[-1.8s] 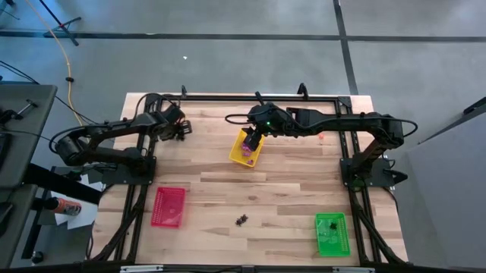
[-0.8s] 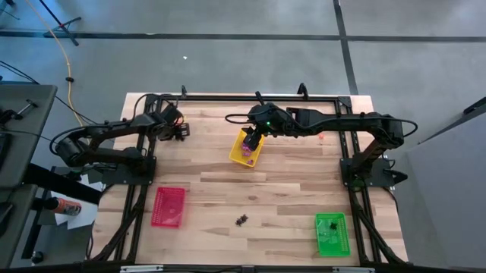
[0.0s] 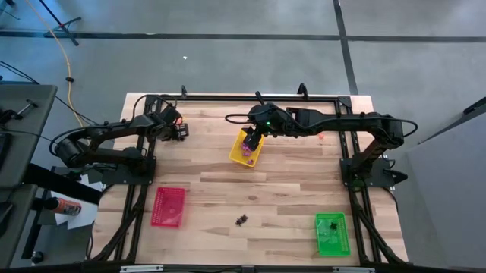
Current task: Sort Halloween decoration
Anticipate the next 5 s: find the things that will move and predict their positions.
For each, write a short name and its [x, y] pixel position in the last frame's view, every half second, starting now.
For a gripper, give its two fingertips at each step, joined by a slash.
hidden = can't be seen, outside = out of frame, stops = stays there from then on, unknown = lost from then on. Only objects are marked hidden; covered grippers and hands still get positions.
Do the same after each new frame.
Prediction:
black toy spider: [181, 138] [181, 138] [181, 138] [181, 138] [182, 139] [184, 141] [185, 141] [186, 142] stops
robot's left gripper: [174, 137]/[175, 137] [176, 136]/[176, 136] [178, 133]/[178, 133] [177, 136]/[182, 136] [178, 139]/[184, 139] [182, 141]/[186, 141] [186, 140]/[188, 140] [191, 136]/[191, 136] [184, 140]/[188, 140] [187, 140]/[192, 141] [188, 141]/[193, 142]

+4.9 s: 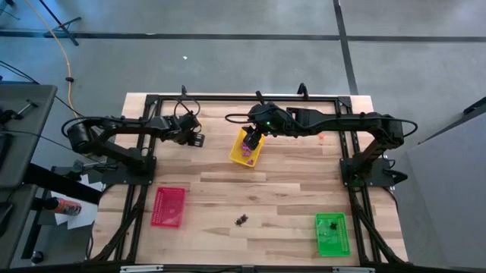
black toy spider: [190, 143] [190, 143] [190, 143] [201, 140] [219, 137] [230, 135] [231, 134] [233, 133] [232, 131] [243, 133] [257, 136]
robot's left gripper: [188, 141]/[193, 142] [188, 140]/[192, 141] [191, 141]/[192, 142] [197, 140]/[197, 140] [225, 133]/[225, 133] [227, 135]/[227, 135] [228, 136]/[228, 136] [232, 132]/[232, 132] [231, 131]/[231, 131] [231, 131]/[231, 133] [205, 122]/[209, 129]
robot's right gripper: [243, 128]/[248, 121] [243, 128]/[248, 121] [243, 128]/[248, 121] [243, 128]/[248, 121] [236, 146]/[237, 138] [234, 141]/[234, 133] [232, 135]/[233, 130] [232, 134]/[233, 130] [232, 133]/[233, 131] [233, 132]/[233, 132] [270, 150]/[270, 150]

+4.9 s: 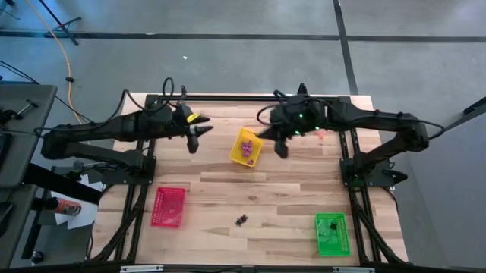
black toy spider: [257, 136] hidden hidden hidden hidden hidden hidden [325, 236] stops
robot's left gripper: [209, 120]/[212, 127] [211, 135]/[214, 139] [212, 134]/[215, 139] [212, 134]/[215, 139] [212, 133]/[216, 138] [213, 133]/[216, 137] [213, 133]/[216, 137] [216, 131]/[219, 136] [222, 140]/[222, 148] [222, 141]/[222, 149] [221, 137]/[222, 145]
robot's right gripper: [260, 137]/[260, 137] [302, 208]/[302, 208] [328, 245]/[328, 245] [334, 240]/[334, 240] [326, 236]/[326, 236] [326, 240]/[326, 235] [333, 241]/[332, 227] [272, 174]/[279, 163] [246, 165]/[249, 153] [261, 164]/[264, 153] [292, 145]/[298, 142]

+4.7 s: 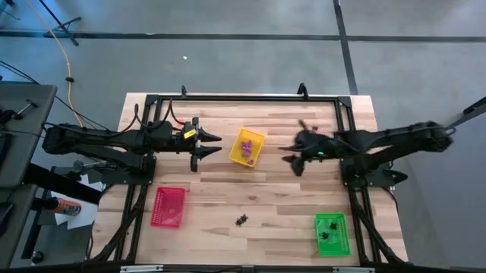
robot's right gripper: [283, 158]/[288, 150] [299, 129]/[307, 129] [313, 125]/[323, 127] [312, 127]/[321, 130] [313, 128]/[319, 130] [315, 129]/[318, 129] [313, 126]/[317, 127] [311, 128]/[315, 128] [316, 126]/[320, 126] [316, 128]/[316, 128] [311, 130]/[311, 130]

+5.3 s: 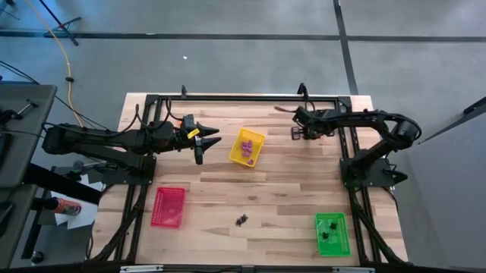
robot's right gripper: [308, 136]/[308, 136] [301, 154]/[301, 154] [290, 172]/[290, 172] [288, 178]/[289, 177] [289, 182]/[288, 170] [290, 183]/[289, 172] [289, 181]/[289, 175] [289, 182]/[289, 180] [289, 181]/[289, 176] [287, 185]/[284, 177] [287, 185]/[284, 180]

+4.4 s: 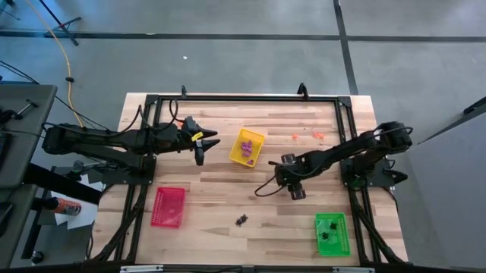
black toy spider: hidden hidden hidden hidden hidden hidden hidden [301, 174] [284, 161] [267, 148] [249, 134]
robot's left gripper: [217, 134]/[220, 140] [217, 134]/[220, 140] [217, 133]/[220, 140] [217, 133]/[220, 139] [217, 133]/[220, 139] [217, 133]/[220, 139] [217, 133]/[220, 139] [217, 133]/[220, 139] [220, 124]/[221, 131] [222, 125]/[222, 134] [226, 127]/[226, 136]
robot's right gripper: [286, 185]/[284, 177] [287, 185]/[284, 179] [287, 184]/[286, 182] [285, 182]/[285, 182] [280, 180]/[280, 180] [287, 175]/[287, 175] [319, 172]/[319, 172] [305, 172]/[305, 172] [271, 138]/[271, 138] [251, 133]/[251, 133] [250, 134]/[250, 134]

